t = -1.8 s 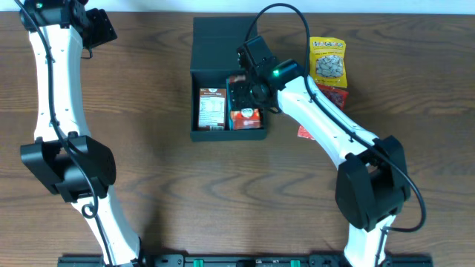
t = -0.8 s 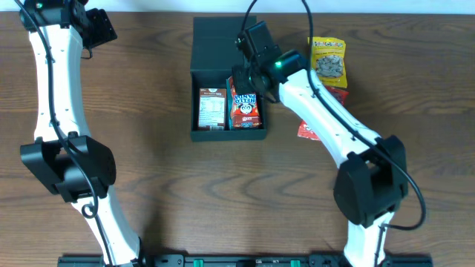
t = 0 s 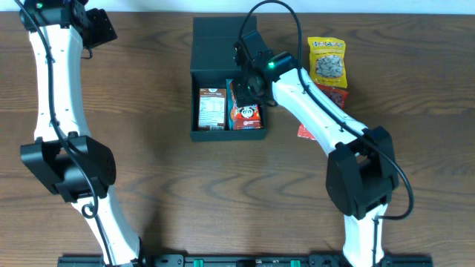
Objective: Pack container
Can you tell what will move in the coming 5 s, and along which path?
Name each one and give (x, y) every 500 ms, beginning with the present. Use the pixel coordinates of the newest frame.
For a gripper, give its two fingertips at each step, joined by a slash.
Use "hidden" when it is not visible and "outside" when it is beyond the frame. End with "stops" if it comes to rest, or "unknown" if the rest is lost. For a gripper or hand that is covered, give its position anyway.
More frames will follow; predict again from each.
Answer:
yellow Hacks candy bag: (327, 62) (327, 62) (327, 62) (327, 62) (327, 62) (327, 62) (320, 59) (306, 48) (276, 33) (233, 56) (213, 83)
robot's right gripper: (246, 98)/(246, 98) (246, 101)/(246, 101) (247, 99)/(247, 99) (296, 62)/(296, 62) (318, 67)/(352, 71) (320, 56)/(348, 64) (323, 64)/(324, 64) (314, 47)/(315, 47) (282, 31)/(282, 31) (229, 62)/(230, 62) (218, 84)/(218, 84)

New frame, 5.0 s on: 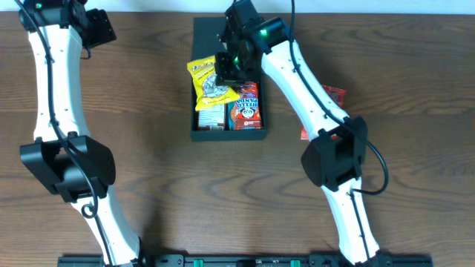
yellow Hacks candy bag: (212, 82) (217, 90) (213, 103) stops
robot's right gripper: (218, 83)/(218, 83) (222, 90)/(223, 90) (208, 88)/(230, 90) (226, 95)/(226, 95) (226, 104)/(226, 104) (225, 104)/(225, 104) (220, 104)/(220, 104) (222, 110)/(222, 110) (243, 53)/(243, 53) (332, 82)/(334, 82) (322, 105)/(342, 111)

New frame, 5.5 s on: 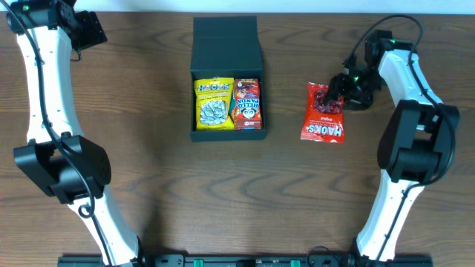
red Hacks candy bag: (324, 113) (316, 105) (305, 92) (283, 53) (240, 54) (212, 82) (212, 96) (209, 101) (211, 105) stops
robot's right gripper: (325, 101)/(343, 107) (329, 102)/(329, 102) (314, 89)/(314, 89) (289, 28)/(289, 28) (221, 43)/(221, 43) (211, 66)/(211, 66) (213, 80)/(213, 80) (214, 88)/(214, 88) (209, 89)/(222, 96) (229, 77)/(237, 79) (230, 91)/(230, 91)

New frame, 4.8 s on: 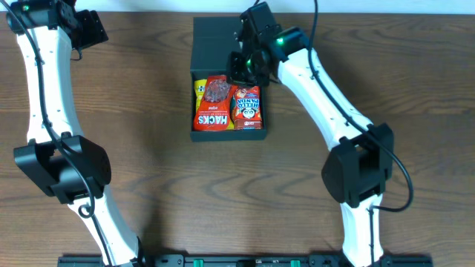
robot's left gripper: (66, 45)/(97, 34) (66, 45)/(97, 34) (66, 44)/(97, 34) (66, 44)/(97, 34) (66, 43)/(97, 33) (66, 43)/(97, 33) (66, 43)/(97, 33) (99, 42)/(126, 34) (164, 68)/(179, 62) (182, 66)/(183, 66) (193, 67)/(193, 67)
robot's right gripper: (229, 81)/(229, 81) (231, 96)/(231, 96) (228, 90)/(228, 90) (229, 77)/(229, 77) (220, 97)/(220, 97) (222, 103)/(222, 103) (226, 100)/(226, 100) (255, 39)/(255, 39) (272, 67)/(272, 67) (263, 72)/(263, 72) (259, 73)/(259, 73)

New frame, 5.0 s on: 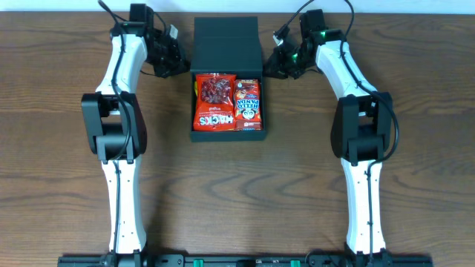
dark green lidded box: (227, 80) (227, 84) (226, 87) (227, 82) (226, 77) (224, 72) (222, 71) (222, 71) (221, 72) (221, 85) (222, 102)
yellow Hacks candy bag: (213, 105) (212, 108) (212, 112) (213, 109) (214, 108) (212, 109) (210, 113) (209, 114) (209, 114) hidden hidden
red Hacks candy bag: (215, 102) (212, 107) (213, 110) (214, 106) (214, 105) (213, 107) (211, 111) (209, 112) (209, 112) hidden hidden
red Hello Panda box: (247, 105) (245, 111) (246, 114) (247, 108) (247, 106) (246, 109) (243, 113) (243, 116) (243, 116) hidden hidden
robot's left gripper: (193, 67)/(193, 67) (196, 73)/(196, 73) (196, 78)/(196, 78) (195, 67)/(195, 67) (194, 65)/(194, 65) (191, 56)/(191, 56) (194, 57)/(195, 56) (194, 52)/(194, 52) (191, 41)/(191, 41) (191, 63)/(191, 63) (190, 60)/(190, 60)
robot's right gripper: (259, 73)/(259, 73) (257, 80)/(257, 80) (256, 81)/(256, 81) (255, 72)/(255, 72) (252, 67)/(252, 67) (248, 65)/(248, 65) (250, 59)/(250, 59) (248, 48)/(248, 48) (248, 47)/(248, 47) (246, 34)/(246, 34) (248, 31)/(248, 31)

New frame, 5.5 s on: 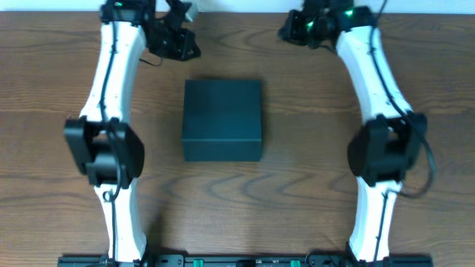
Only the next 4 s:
robot's left gripper: (196, 50)/(197, 50) (184, 43)/(185, 43) (190, 52)/(191, 52) (222, 100)/(222, 101) (222, 118)/(223, 118) (223, 124)/(223, 125) (223, 125)/(223, 125) (223, 126)/(223, 126) (222, 129)/(223, 130)
robot's right gripper: (282, 28)/(282, 28) (278, 62)/(278, 62) (302, 102)/(302, 102) (294, 170)/(294, 170) (267, 178)/(267, 178) (244, 177)/(244, 177) (247, 154)/(247, 154) (240, 149)/(240, 149) (240, 131)/(240, 131)

